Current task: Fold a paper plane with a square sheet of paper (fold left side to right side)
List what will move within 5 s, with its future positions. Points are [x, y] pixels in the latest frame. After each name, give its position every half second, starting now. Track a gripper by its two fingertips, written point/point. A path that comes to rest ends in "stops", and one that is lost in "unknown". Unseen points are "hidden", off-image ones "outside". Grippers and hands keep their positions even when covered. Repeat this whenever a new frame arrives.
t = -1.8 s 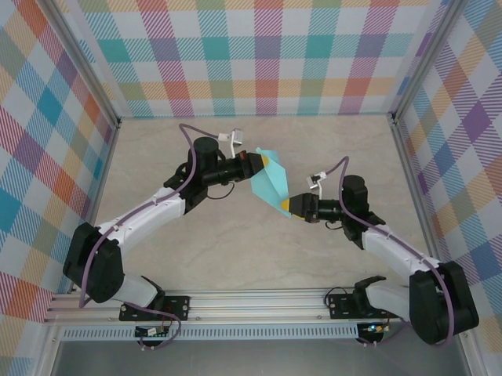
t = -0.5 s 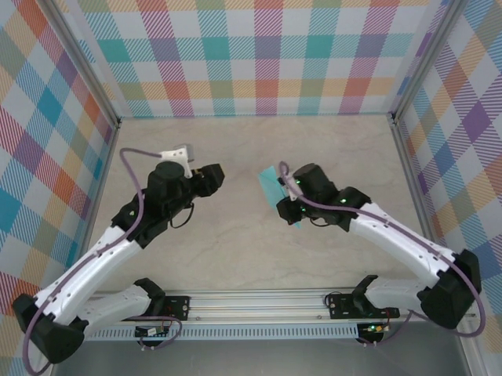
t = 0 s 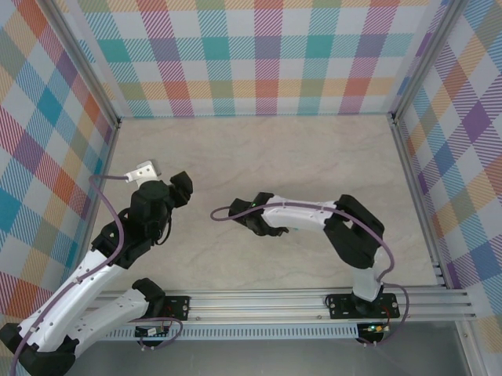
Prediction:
light blue folded paper: [285, 215] [281, 215] [282, 219] [282, 219] [280, 220] [277, 224] [276, 227] [277, 227] [276, 228] [273, 232] [271, 233]
robot's left gripper: [163, 182]/[182, 174] [165, 185]/[187, 176] [205, 193]/[222, 185] [260, 211]/[275, 206] [272, 213]/[278, 211] [270, 215]/[270, 215] [272, 217]/[272, 217] [273, 218]/[273, 218] [271, 218]/[271, 218] [253, 211]/[265, 212] [257, 239]/[271, 247]
robot's right gripper: [287, 215]/[289, 212] [283, 231]/[288, 219] [275, 230]/[300, 213] [300, 215]/[322, 218] [303, 215]/[324, 221] [298, 217]/[312, 225] [288, 213]/[296, 218] [281, 216]/[285, 219] [283, 218]/[285, 219] [282, 224]/[283, 224] [279, 223]/[280, 223]

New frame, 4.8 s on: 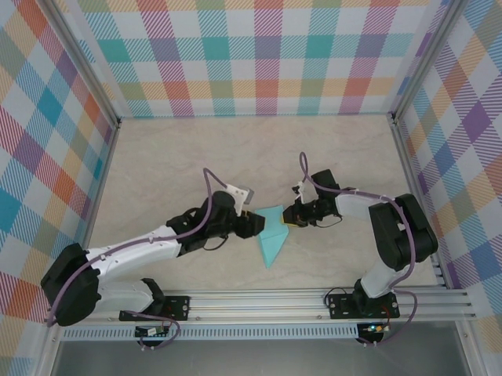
light blue folded paper: [271, 233] [270, 233] [268, 234] [267, 234] [267, 233] [268, 232] [267, 230] [263, 226] [269, 220] [272, 217] [272, 217]
robot's left gripper: [251, 214]/[263, 219] [269, 246]/[284, 256] [265, 247]/[278, 257] [262, 250]/[270, 256] [263, 252]/[267, 255] [263, 253]/[263, 253] [264, 248]/[264, 248] [264, 244]/[264, 244] [269, 237]/[269, 237] stops
robot's right gripper: [281, 222]/[282, 222] [278, 224]/[279, 225] [278, 224]/[279, 225] [276, 225]/[278, 225] [276, 224]/[277, 225] [275, 221]/[282, 223] [296, 193]/[317, 199] [299, 211]/[322, 217] [284, 213]/[301, 220] [277, 218]/[288, 223] [277, 218]/[287, 222]

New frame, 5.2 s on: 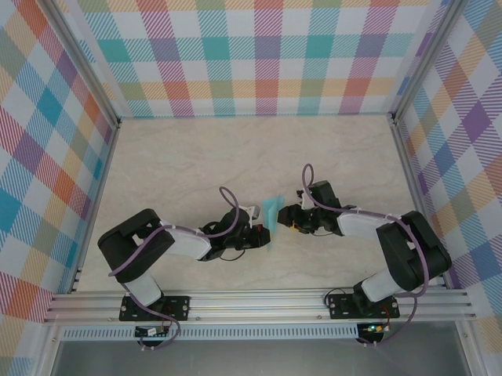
robot's left gripper: [270, 235]/[270, 235] [270, 236]/[270, 236] [271, 235]/[271, 235] [269, 235]/[273, 234] [260, 221]/[267, 219] [260, 214]/[266, 212] [263, 215]/[268, 213] [267, 214]/[267, 214] stops
robot's right gripper: [277, 220]/[286, 224] [273, 215]/[281, 219] [272, 215]/[281, 219] [272, 215]/[281, 219] [272, 215]/[281, 219] [272, 215]/[281, 219] [272, 215]/[281, 219] [276, 214]/[287, 219] [271, 193]/[286, 202] [266, 194]/[282, 203] [263, 194]/[281, 203]

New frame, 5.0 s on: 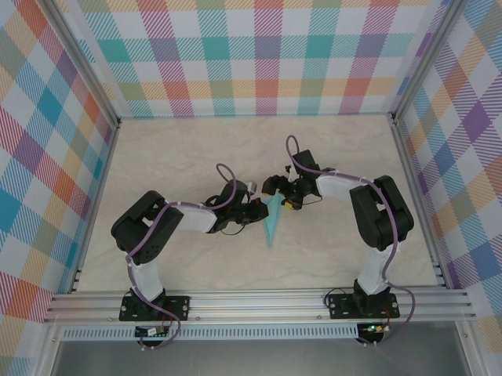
robot's left gripper: [268, 212]/[268, 212] [267, 214]/[267, 214] [268, 215]/[268, 215] [268, 215]/[268, 215] [268, 215]/[268, 215] [268, 215]/[268, 215] [269, 214]/[269, 214] [269, 214]/[269, 214] [262, 213]/[266, 212] [262, 213]/[267, 213] [273, 223]/[278, 222]
robot's right gripper: [263, 194]/[281, 203] [262, 194]/[281, 204] [262, 195]/[281, 204] [262, 195]/[281, 204] [268, 188]/[281, 193] [267, 202]/[272, 204] [269, 206]/[275, 208] [272, 207]/[276, 209] stops

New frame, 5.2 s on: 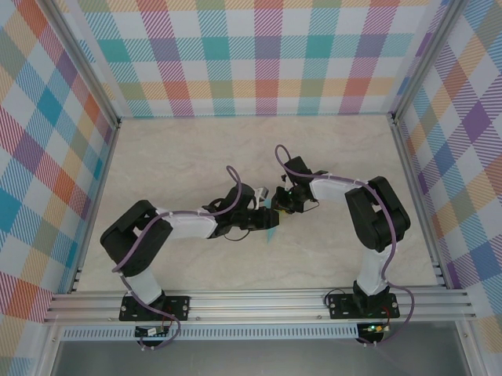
robot's left gripper: [275, 222]/[280, 221] [274, 226]/[279, 225] [271, 230]/[275, 230] stops
robot's right gripper: [273, 209]/[277, 210] [273, 209]/[277, 210] [276, 208]/[277, 208] [279, 207]/[281, 207] [272, 216]/[274, 216] [273, 216]/[274, 216] [275, 212]/[276, 212] [279, 201]/[281, 201] [285, 193]/[287, 193] [273, 207]/[275, 208] [275, 204]/[277, 204]

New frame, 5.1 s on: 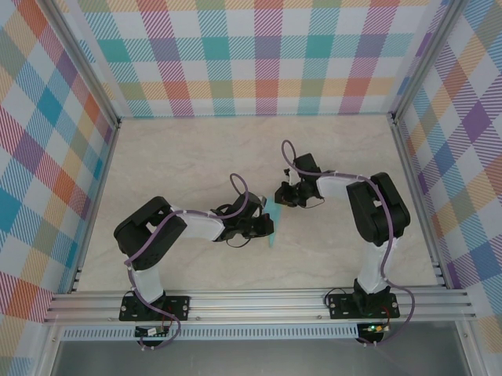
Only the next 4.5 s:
robot's left gripper: [272, 230]/[272, 230] [272, 229]/[272, 229] [272, 229]/[272, 229] [268, 230]/[271, 230] [268, 232]/[272, 232] [275, 233]/[279, 233] [274, 236]/[278, 235] [274, 237]/[277, 237] [271, 240]/[274, 240] [270, 245]/[272, 245]
robot's right gripper: [276, 201]/[278, 201] [282, 189]/[284, 189] [279, 195]/[280, 196] [272, 208]/[273, 208] stops

